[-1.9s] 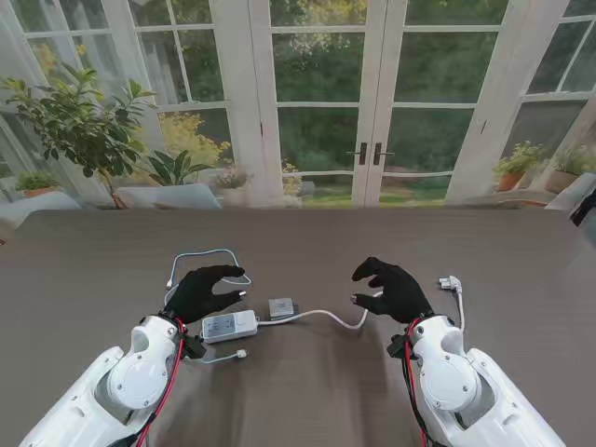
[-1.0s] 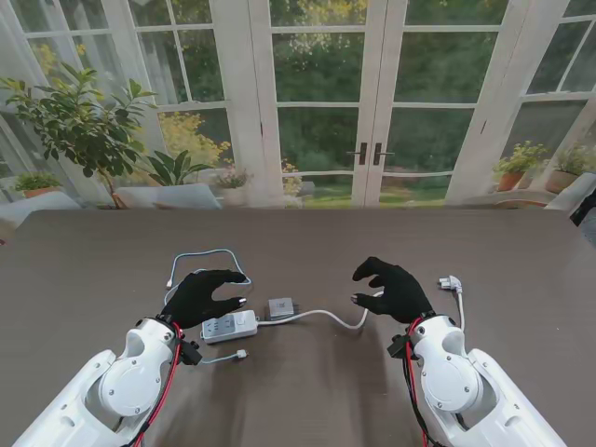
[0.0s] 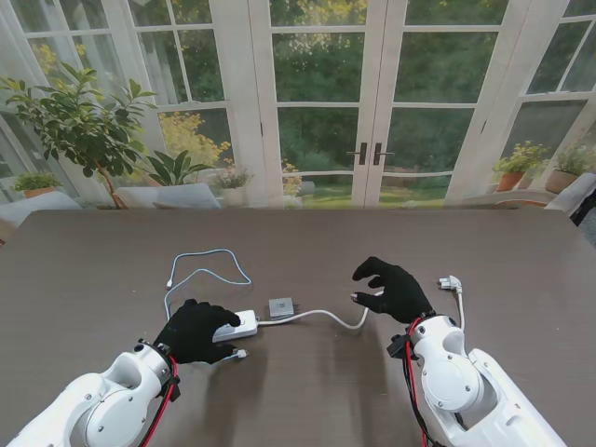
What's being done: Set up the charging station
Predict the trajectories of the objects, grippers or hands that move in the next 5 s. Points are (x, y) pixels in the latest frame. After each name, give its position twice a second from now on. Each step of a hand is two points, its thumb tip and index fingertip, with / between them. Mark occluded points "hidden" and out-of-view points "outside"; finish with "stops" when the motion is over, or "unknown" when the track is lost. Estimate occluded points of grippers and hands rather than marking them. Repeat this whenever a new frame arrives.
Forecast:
left robot hand: (235, 351)/(238, 323) (231, 364)/(235, 338) (232, 363)/(234, 340) (233, 359)/(233, 341) (233, 357)/(233, 345) (234, 354)/(232, 347) (236, 353)/(234, 347) (241, 351)/(236, 346) stops

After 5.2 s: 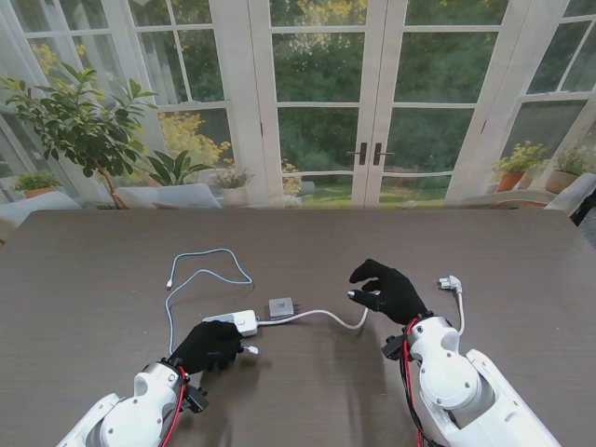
left robot hand: (242, 348)/(239, 344) (247, 349)/(243, 345) (250, 350)/(247, 347) (252, 353)/(250, 349) (250, 363)/(248, 355) (247, 369)/(246, 359) (246, 364)/(243, 357) (243, 353)/(240, 346) (238, 340)/(235, 333) (238, 331)/(234, 326) (237, 329)/(233, 324)
right robot hand: (348, 293)/(350, 281) (348, 293)/(350, 281) (348, 293)/(350, 281) (348, 293)/(350, 281) (348, 293)/(350, 282) (347, 293)/(349, 282) (347, 293)/(349, 282) (339, 294)/(341, 282) (313, 295)/(316, 281) (292, 300)/(295, 281) (281, 308)/(286, 286)

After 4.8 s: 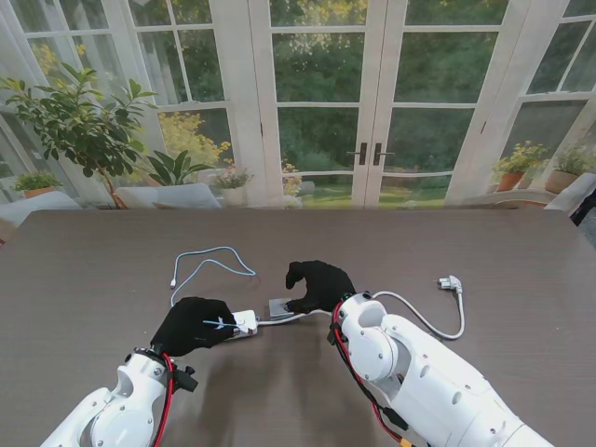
grey charger block: (281, 308) (281, 308) (281, 308) (281, 308) (281, 306) (281, 305) (280, 303) (279, 302) (280, 299) (281, 287) (281, 280)
right robot hand: (285, 306)/(289, 287) (274, 312)/(279, 285) (274, 315)/(279, 286) (275, 317)/(278, 288) (276, 319)/(277, 290) (277, 319)/(275, 292) (275, 317)/(274, 292) (275, 316)/(273, 291) (274, 312)/(274, 288) (272, 300)/(276, 275) (271, 294)/(278, 268)

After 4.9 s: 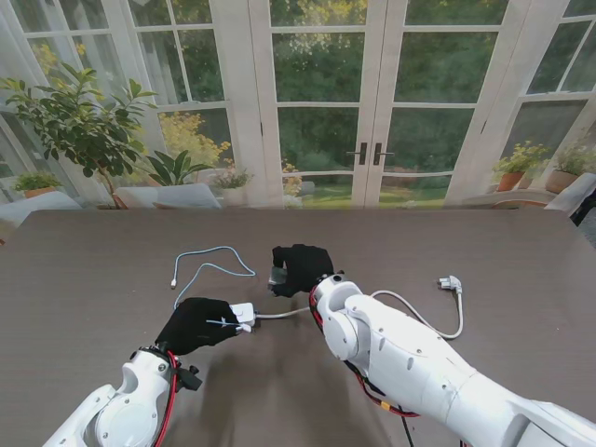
light blue USB cable: (205, 282) (207, 277) (210, 272) (212, 269) (212, 268) stops
grey charger block: (281, 277) (282, 289) (283, 301) (280, 307) (277, 308) stops
left robot hand: (240, 329)/(237, 324) (242, 321)/(239, 316) (244, 313)/(241, 307) (246, 309)/(243, 303) (247, 308)/(245, 303) (248, 308)/(245, 303) (248, 308)/(246, 303) (250, 308)/(247, 302) (252, 308)/(249, 302) stops
right robot hand: (271, 291)/(277, 265) (273, 303)/(278, 277) (275, 315)/(278, 289) (273, 322)/(275, 294) (270, 323)/(273, 294) (268, 323)/(271, 293) stops

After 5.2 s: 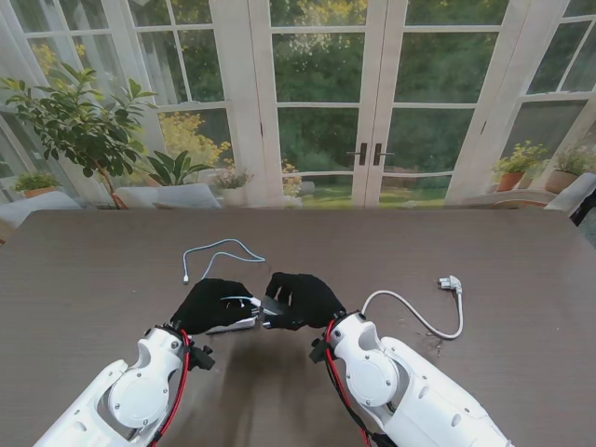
light blue USB cable: (217, 268) (216, 270) (215, 270) (216, 269) (217, 271) (217, 274) (217, 277) (217, 279) (216, 282) stops
robot's left hand: (246, 312) (250, 318) (251, 310) (253, 297) (252, 302) (252, 302) (252, 304) (252, 305) (250, 313) stops

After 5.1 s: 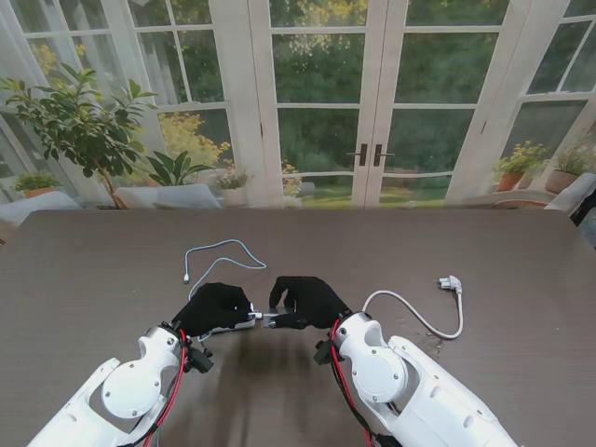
grey charger block: (278, 316) (280, 315) (282, 313) (282, 311) (282, 309) (282, 308) (282, 307) (283, 305) (283, 305) (280, 303) (279, 297)
left robot hand: (253, 316)/(250, 309) (256, 313)/(253, 307) (258, 310)/(255, 305) (259, 307)/(256, 301) (260, 304)/(257, 299) (261, 303)/(258, 297) (262, 299)/(258, 294) (264, 297)/(260, 292) (267, 295)/(263, 292) (269, 287)/(264, 292) (267, 282)/(261, 289)
right robot hand: (268, 323)/(272, 306) (271, 320)/(275, 305) (273, 316)/(278, 302) (275, 312)/(280, 299) (275, 309)/(281, 296) (274, 306)/(280, 295) (274, 304)/(280, 293) (274, 302)/(281, 291) (272, 301)/(281, 291) (269, 299)/(277, 288) (268, 294)/(277, 283)

